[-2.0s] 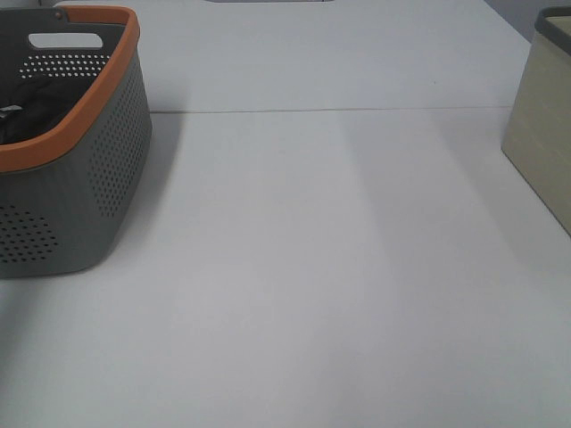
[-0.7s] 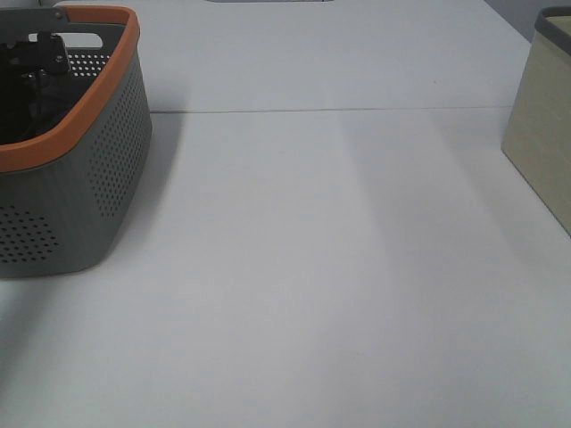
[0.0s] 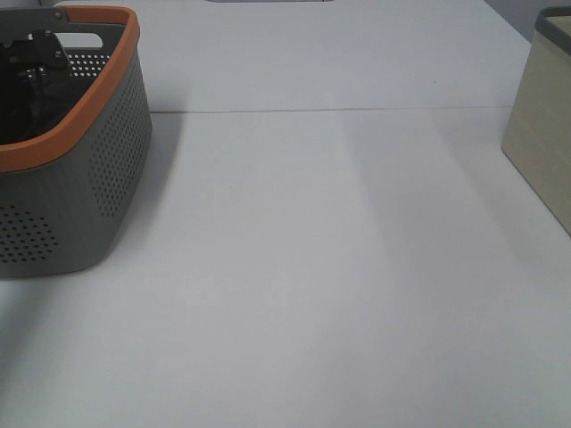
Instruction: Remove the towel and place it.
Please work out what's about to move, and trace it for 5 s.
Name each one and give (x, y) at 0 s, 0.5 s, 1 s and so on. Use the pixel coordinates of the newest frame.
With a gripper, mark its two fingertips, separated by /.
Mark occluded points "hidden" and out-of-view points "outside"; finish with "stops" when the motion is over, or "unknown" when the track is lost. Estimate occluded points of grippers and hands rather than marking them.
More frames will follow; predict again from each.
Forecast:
dark gray towel: (37, 109) (32, 105) (33, 95) (33, 84) (42, 70) (76, 50) (137, 71) (188, 83) (221, 95) (259, 122) (295, 128)
left gripper: (16, 127)/(21, 126) outside outside outside outside outside outside outside outside (361, 16)/(368, 18) outside
right gripper: outside outside outside outside outside outside outside (542, 125)/(541, 155) (535, 115)/(534, 146) (525, 109)/(523, 139) (488, 109)/(487, 137)

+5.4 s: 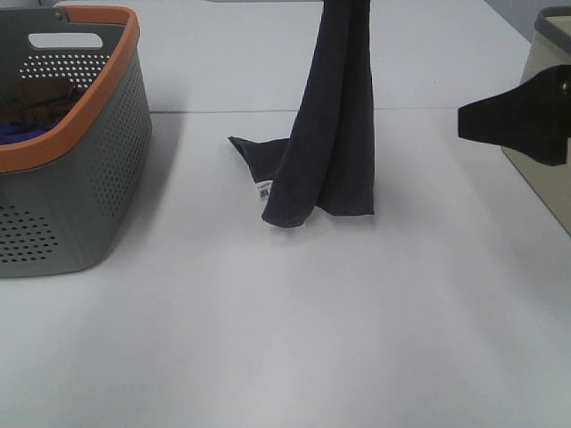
dark gray towel: (323, 132) (344, 126) (352, 124) (356, 123) (355, 123) (359, 125) (358, 113) (352, 88) (345, 62) (346, 76) (350, 104)
right gripper: (459, 110)/(459, 136) (410, 109)/(409, 132) (387, 137)/(387, 158) (376, 163)/(376, 181) (388, 185)/(390, 199) (413, 199)/(416, 209) outside outside outside outside outside

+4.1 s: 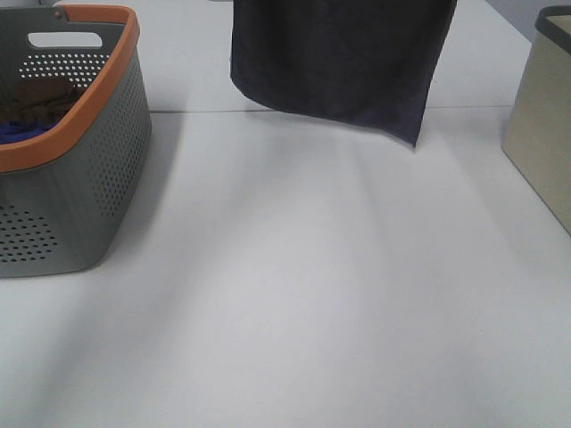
dark gray towel: (344, 55) (347, 84) (351, 112) (347, 144) (351, 165) (355, 186) (357, 198) stops
left gripper: outside outside (259, 97)/(266, 95) (258, 128)/(265, 127) (249, 168)/(256, 167) (239, 208)/(246, 207) (235, 233)/(243, 231) (234, 229)/(253, 239) (215, 175)/(257, 195) (181, 76)/(244, 102) outside
right gripper: outside outside (455, 87)/(460, 91) (447, 141)/(455, 144) (456, 187)/(475, 186) (466, 232)/(495, 227) (470, 243)/(514, 239) (483, 189)/(539, 187) (522, 107)/(564, 102) outside outside

